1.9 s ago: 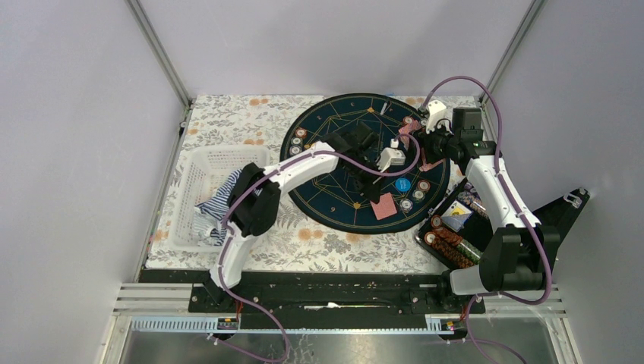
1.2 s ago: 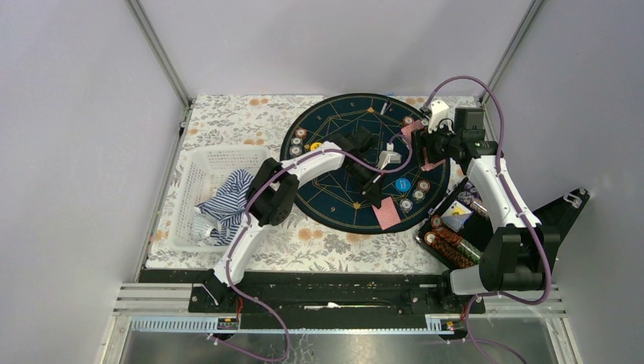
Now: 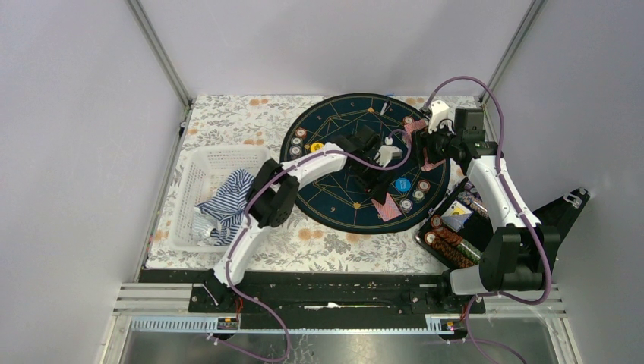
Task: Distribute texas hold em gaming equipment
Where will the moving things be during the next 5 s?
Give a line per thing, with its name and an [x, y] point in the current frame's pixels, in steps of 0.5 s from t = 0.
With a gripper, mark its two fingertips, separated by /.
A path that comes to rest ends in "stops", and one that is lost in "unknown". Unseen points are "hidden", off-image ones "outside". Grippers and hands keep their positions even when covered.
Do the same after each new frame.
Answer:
red-backed playing card: hidden hidden [370, 156] [360, 169] [358, 170] [351, 168] [326, 171] [305, 177] [291, 177] [296, 174] [300, 170]
deck of red-backed cards: [416, 134] [412, 136] [374, 162] [364, 173] [366, 175] [367, 174] [372, 172] stops
white plastic basket: [218, 198] [218, 198] [218, 198] [218, 198] [218, 198] [218, 198] [218, 198] [214, 199] [207, 201] stops
blue and white striped cloth: [229, 208] [229, 208] [229, 208] [229, 208] [229, 208] [229, 208] [229, 208] [225, 209] [216, 209] stops
robot's left gripper: [374, 193]/[384, 203] [349, 161]/[364, 170] [347, 153]/[358, 158] [352, 163]/[361, 164] [354, 168]/[357, 169] [344, 165]/[344, 165] [319, 166]/[319, 166] [302, 177]/[302, 177] [286, 174]/[286, 174] [296, 173]/[296, 173] [293, 168]/[293, 168]
robot's right gripper: [407, 156]/[423, 148] [403, 158]/[418, 149] [372, 183]/[381, 167] [365, 192]/[372, 174] [367, 191]/[375, 173] [369, 191]/[378, 174] [374, 187]/[384, 171] stops

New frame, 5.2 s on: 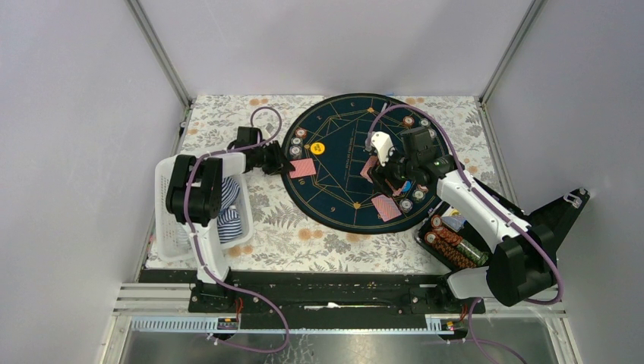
red-backed playing card: [372, 169] [378, 165] [376, 169] [371, 176] [366, 181] [365, 179] [363, 177] [359, 172] [343, 154] [363, 135] [403, 135]
red-backed playing card: hidden hidden hidden hidden hidden hidden hidden hidden [378, 166] [404, 142] [416, 132]
deck of red-backed cards: [373, 171] [379, 167] [377, 171] [373, 178] [369, 182] [368, 181] [368, 181] [368, 180] [378, 169] [405, 143] [417, 133]
robot's left gripper: [291, 170]/[295, 168] [279, 164]/[291, 161] [330, 150]/[340, 151] [354, 176]/[364, 175] [361, 179]/[369, 178] [355, 176]/[360, 175] [357, 175]/[361, 174] [355, 173]/[356, 173] [335, 155]/[335, 155] [349, 129]/[349, 129] [404, 142]/[404, 142]
robot's right gripper: [374, 187]/[385, 171] [379, 184]/[390, 169] [377, 189]/[386, 173] [372, 196]/[380, 178] [369, 199]/[375, 181] [370, 198]/[377, 180] [370, 198]/[377, 180] [371, 197]/[378, 179] [379, 186]/[389, 170] [402, 157]/[417, 145] [410, 149]/[426, 139]

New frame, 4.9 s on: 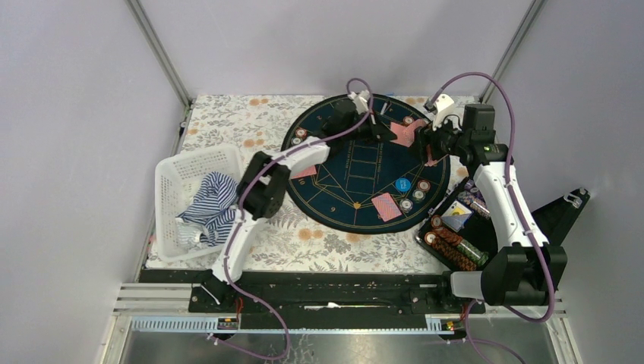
red-backed playing card: [401, 134] [407, 140] [413, 146] [418, 151] [419, 152] [420, 153] [420, 153] hidden hidden hidden hidden
red-backed playing card: [416, 132] [417, 131] [418, 131] [419, 131] [419, 131] [416, 133] [390, 154] [373, 171] [366, 180] stops
deck of red-backed cards: [417, 133] [418, 132] [419, 132] [420, 132] [420, 132] [417, 134] [391, 156] [375, 173] [368, 182] stops
robot's left gripper: [396, 136]/[396, 136] [414, 155]/[414, 155] [416, 148]/[416, 147] [416, 153]/[424, 150] [401, 151]/[419, 147] [355, 139]/[376, 135] [324, 120]/[342, 121] [350, 172]/[360, 170] [359, 181]/[366, 179] [357, 181]/[361, 180] [359, 185]/[366, 183]
robot's right gripper: [408, 150]/[424, 140] [412, 149]/[428, 139] [412, 149]/[428, 139] [411, 149]/[427, 139] [411, 149]/[426, 139] [408, 151]/[423, 141] [384, 174]/[394, 160] [370, 194]/[376, 178] [368, 199]/[374, 182] stops

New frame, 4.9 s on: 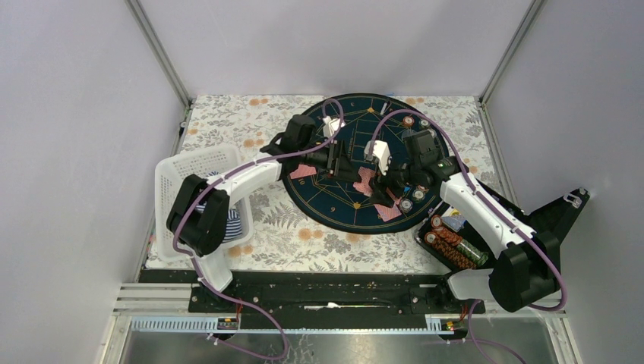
red-backed playing card: [365, 181] [364, 181] [352, 171] [333, 154] [357, 176] [381, 199] [390, 208] [386, 212] stops
robot's left gripper: [356, 182]/[363, 180] [359, 179]/[362, 178] [354, 174]/[354, 174] [323, 150]/[323, 150] [354, 175]/[354, 175] [380, 196]/[380, 196] [383, 198]/[383, 198] [376, 207]/[376, 207] [371, 201]/[379, 200] [335, 170]/[344, 168] [352, 181]/[361, 181]

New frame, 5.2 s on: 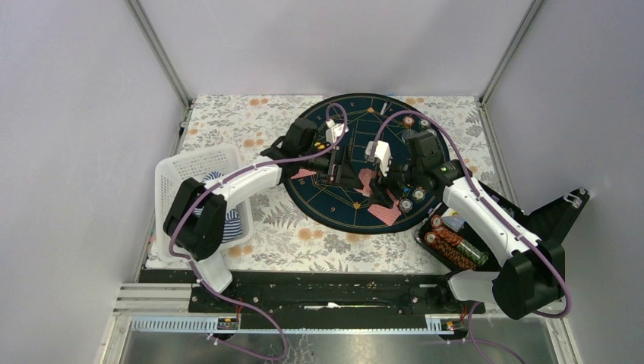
red-backed playing card: [366, 181] [366, 182] [365, 182] [364, 183] [362, 183] [361, 184] [357, 183] [356, 183] [349, 179] [328, 169] [311, 167]
robot's left gripper: [354, 186]/[363, 186] [355, 184]/[360, 184] [355, 180]/[363, 179] [359, 183]/[364, 182] [352, 181]/[359, 179] [355, 182]/[358, 182] [347, 179]/[347, 179] [345, 178]/[350, 177] [349, 181]/[349, 180] [320, 166]/[320, 166] [307, 170]/[307, 170]

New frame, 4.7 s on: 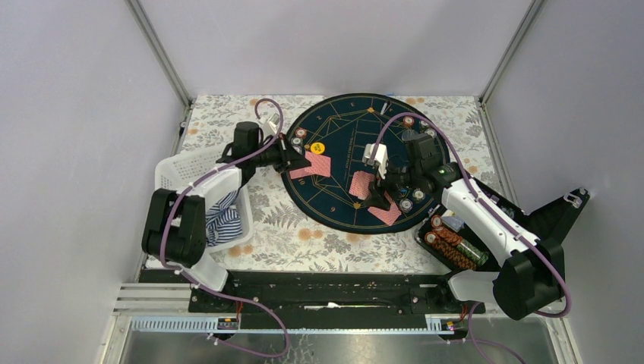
red-backed playing card: [317, 164] [307, 169] stops
robot's left gripper: [311, 163]/[311, 163] [302, 168]/[302, 168] [286, 171]/[295, 168] [310, 150]/[322, 150] [355, 183]/[364, 184] [356, 183]/[362, 183] [346, 179]/[353, 178] [353, 182]/[357, 181] [348, 178]/[352, 177] [355, 182]/[359, 182] [354, 180]/[354, 180]

